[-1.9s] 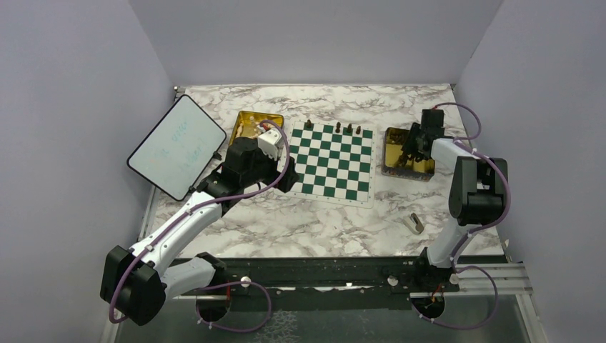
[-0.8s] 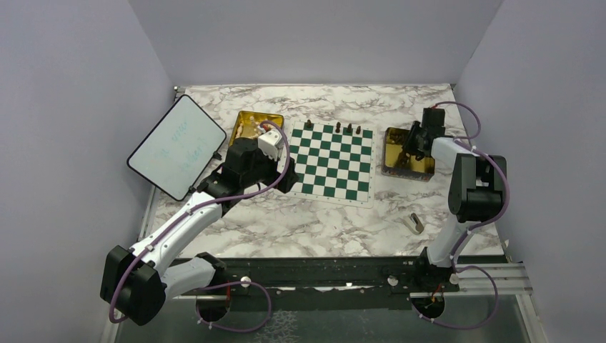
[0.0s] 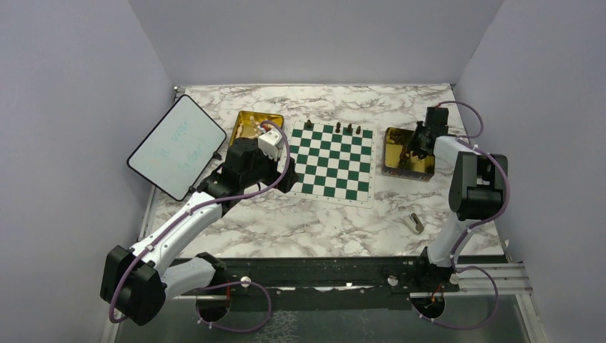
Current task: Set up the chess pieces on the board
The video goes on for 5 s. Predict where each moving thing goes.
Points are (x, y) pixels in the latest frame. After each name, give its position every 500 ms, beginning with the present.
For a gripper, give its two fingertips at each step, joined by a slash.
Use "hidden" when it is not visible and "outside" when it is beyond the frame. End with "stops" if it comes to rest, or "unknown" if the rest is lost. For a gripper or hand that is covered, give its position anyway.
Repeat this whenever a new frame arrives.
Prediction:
robot's right gripper: (409, 147)/(413, 148) (410, 143)/(413, 144) (414, 131)/(416, 132) (381, 128)/(384, 128) (358, 139)/(361, 138) (360, 135)/(363, 135) (364, 131)/(366, 130) (364, 134)/(366, 134) (362, 137)/(365, 137) stops

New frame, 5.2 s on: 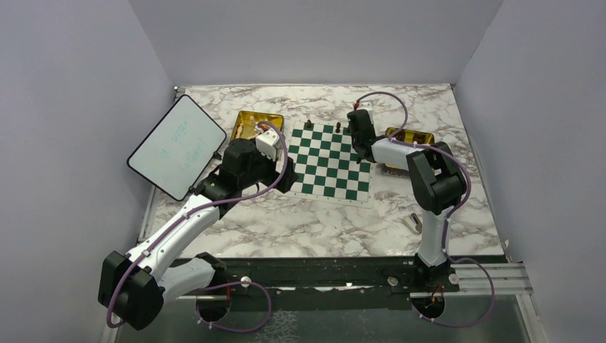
robot's right gripper: (361, 139)/(364, 139) (357, 134)/(360, 134) (356, 136)/(359, 136) (354, 138)/(362, 137) (367, 123)/(374, 124) (400, 136)/(407, 137) (404, 152)/(412, 153) (403, 155)/(409, 157) (404, 157)/(407, 157) (406, 152)/(409, 153) (403, 140)/(405, 141)

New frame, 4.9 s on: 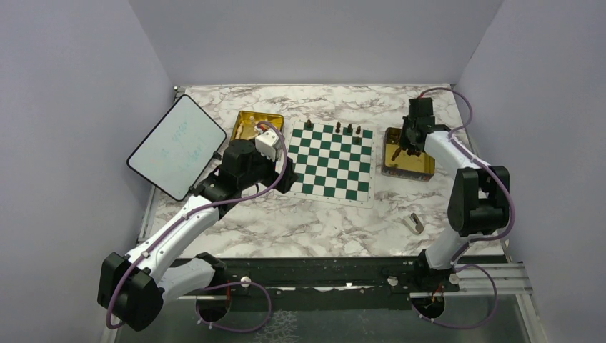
dark chess pawn: (397, 153) hidden hidden (347, 136) stops
robot's right gripper: (404, 143)/(407, 144) (385, 122)/(388, 123) (348, 128)/(350, 128) (345, 133)/(347, 133) stops

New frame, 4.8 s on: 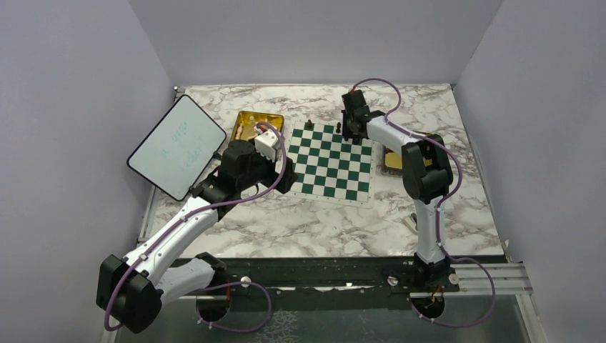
robot's right gripper: (347, 135)/(349, 135) (347, 136)/(351, 136) (346, 133)/(353, 133) (366, 126)/(373, 126) (407, 142)/(414, 144) (407, 149)/(415, 152) (407, 152)/(414, 155) (407, 150)/(414, 152) (409, 142)/(416, 143) (416, 144)/(423, 146) (418, 144)/(422, 145)

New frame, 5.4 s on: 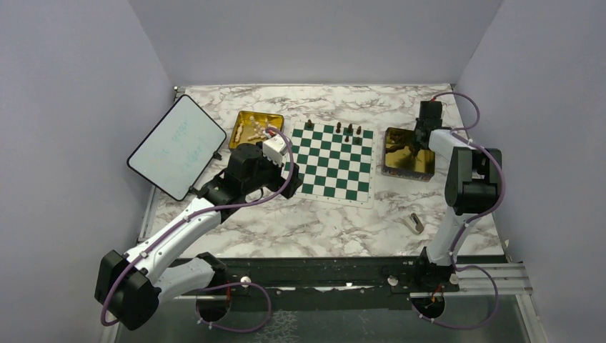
dark chess pawn: (415, 152) (416, 147) hidden hidden hidden hidden hidden (368, 142) stops
robot's right gripper: (419, 144)/(421, 144) (421, 138)/(423, 138) (407, 131)/(409, 131) (359, 122)/(361, 122) (355, 127)/(357, 127) (370, 128)/(372, 128) (369, 134)/(371, 134) (369, 137)/(371, 137) (368, 137)/(371, 137) (366, 138)/(373, 138) (367, 130)/(374, 131)

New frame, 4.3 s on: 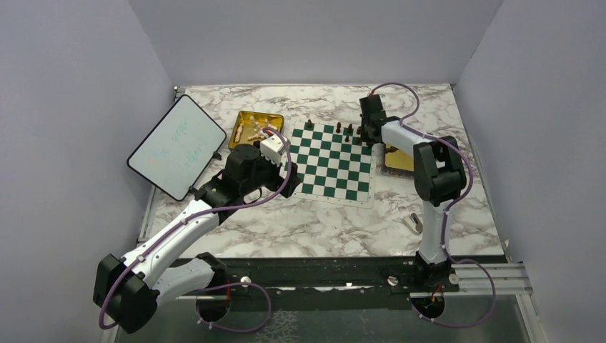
dark chess piece: hidden hidden hidden (412, 149) (412, 149) (412, 149) (412, 149) (412, 149) (408, 141) (372, 146) (338, 163)
robot's left gripper: (279, 164)/(301, 179) (279, 164)/(301, 179) (279, 164)/(301, 179) (279, 164)/(301, 179) (279, 164)/(301, 179) (279, 164)/(301, 179) (279, 164)/(301, 179) (279, 165)/(301, 180) (284, 170)/(302, 186) (303, 167)/(312, 188) (314, 151)/(314, 177)
robot's right gripper: (368, 138)/(371, 138) (366, 137)/(373, 137) (374, 120)/(380, 120) (401, 133)/(407, 134) (413, 143)/(421, 144) (414, 152)/(421, 153) (413, 152)/(420, 153) (414, 152)/(418, 152) (411, 144)/(414, 145) (372, 139)/(375, 140) (338, 165)/(340, 164)

